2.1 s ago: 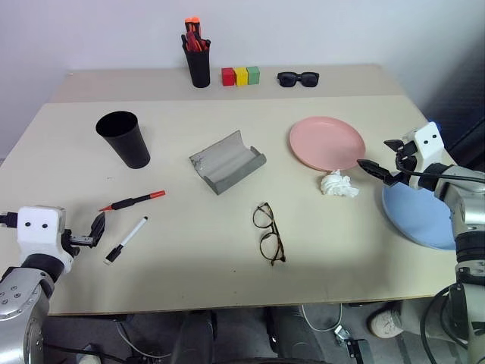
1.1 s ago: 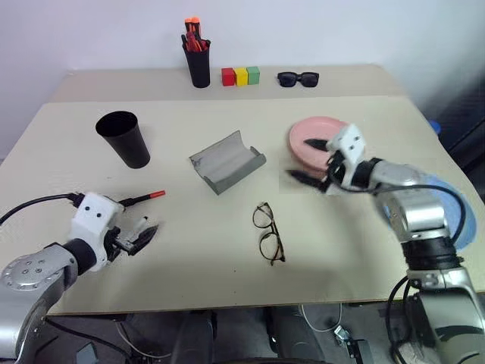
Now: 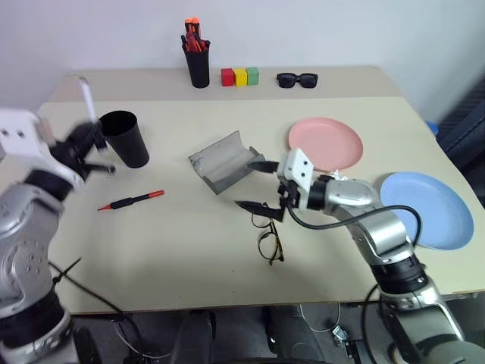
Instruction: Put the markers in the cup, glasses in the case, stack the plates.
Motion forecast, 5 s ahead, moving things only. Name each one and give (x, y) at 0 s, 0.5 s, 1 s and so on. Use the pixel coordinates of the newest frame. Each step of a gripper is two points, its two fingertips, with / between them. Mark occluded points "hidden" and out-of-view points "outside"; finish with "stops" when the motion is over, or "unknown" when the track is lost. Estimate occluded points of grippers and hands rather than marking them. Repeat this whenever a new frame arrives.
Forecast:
white marker with black cap: (92, 115) (86, 83) hidden hidden hidden hidden hidden hidden hidden hidden hidden
red and black marker: (132, 201) (132, 201) (132, 201) (132, 201) (131, 202) (128, 207) (111, 145) (87, 78) (114, 104) (127, 137) (127, 137)
left gripper: (99, 124)/(90, 124) (91, 81)/(84, 82) (123, 96)/(94, 99) (121, 140)/(105, 121) (146, 198)/(119, 188) (148, 200)/(136, 192) (122, 127)/(114, 124) (86, 51)/(76, 50) (114, 66)/(97, 66) (130, 71)/(94, 70) (218, 157)/(191, 139)
right gripper: (234, 202)/(246, 165) (177, 140)/(206, 111) (176, 150)/(204, 123) (200, 154)/(225, 127) (222, 208)/(233, 170) (233, 217)/(241, 178) (216, 190)/(232, 154) (189, 149)/(216, 119) (192, 153)/(218, 123) (205, 162)/(227, 130) (257, 193)/(271, 159)

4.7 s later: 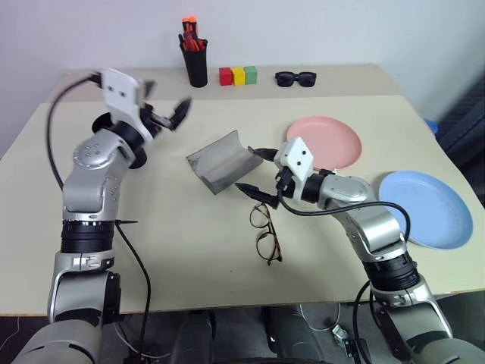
gray glasses case: (227, 162) (221, 163) (221, 173) (219, 182) stops
tortoiseshell eyeglasses: (268, 233) (268, 233) (268, 233) (268, 233) (268, 233) (268, 233) (271, 228) (241, 183) (217, 175) (215, 191) (215, 192)
left gripper: (190, 99)/(155, 81) (236, 196)/(215, 177) (223, 202)/(211, 191) (212, 211)/(209, 200) (203, 211)/(200, 187) (192, 219)/(185, 195) (187, 229)/(176, 206) (174, 227)/(160, 208) (161, 229)/(144, 212) (155, 219)/(138, 206) (174, 164)/(164, 158)
right gripper: (235, 184)/(250, 150) (271, 199)/(285, 165) (270, 213)/(283, 179) (270, 227)/(282, 196) (264, 236)/(281, 214) (265, 234)/(275, 223) (271, 228)/(274, 222) (244, 185)/(247, 180) (222, 175)/(224, 171) (220, 181)/(218, 168) (242, 196)/(243, 177)

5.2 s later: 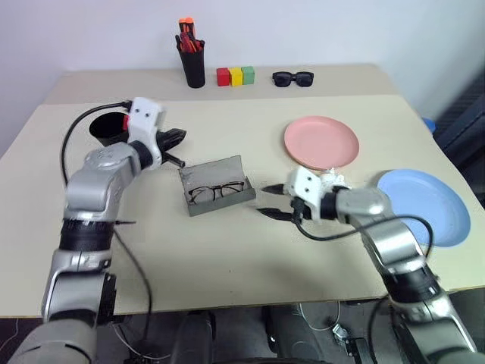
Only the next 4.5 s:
gray glasses case: (217, 184) (215, 189) (221, 201) stops
pink plate: (325, 143) (325, 143) (325, 143) (320, 139) (335, 135) (414, 182) (428, 206) (428, 207) (426, 206) (420, 202)
crumpled white tissue: (337, 184) (337, 184) hidden hidden (337, 184) (337, 184) (337, 184) (351, 180) (406, 173) (417, 208)
left gripper: (186, 133)/(181, 130) (205, 163)/(200, 159) (215, 202)/(211, 199) (203, 179)/(197, 177) (196, 189)/(191, 186) (216, 184)/(211, 181) (220, 188)/(214, 185) (217, 197)/(212, 194) (210, 194)/(206, 191) (203, 189)/(199, 187)
right gripper: (256, 209)/(261, 190) (280, 199)/(292, 182) (277, 183)/(288, 166) (289, 166)/(298, 157) (309, 164)/(314, 156) (382, 204)/(386, 198) (356, 198)/(371, 178) (338, 186)/(352, 171) (393, 177)/(410, 164) (402, 194)/(432, 182)

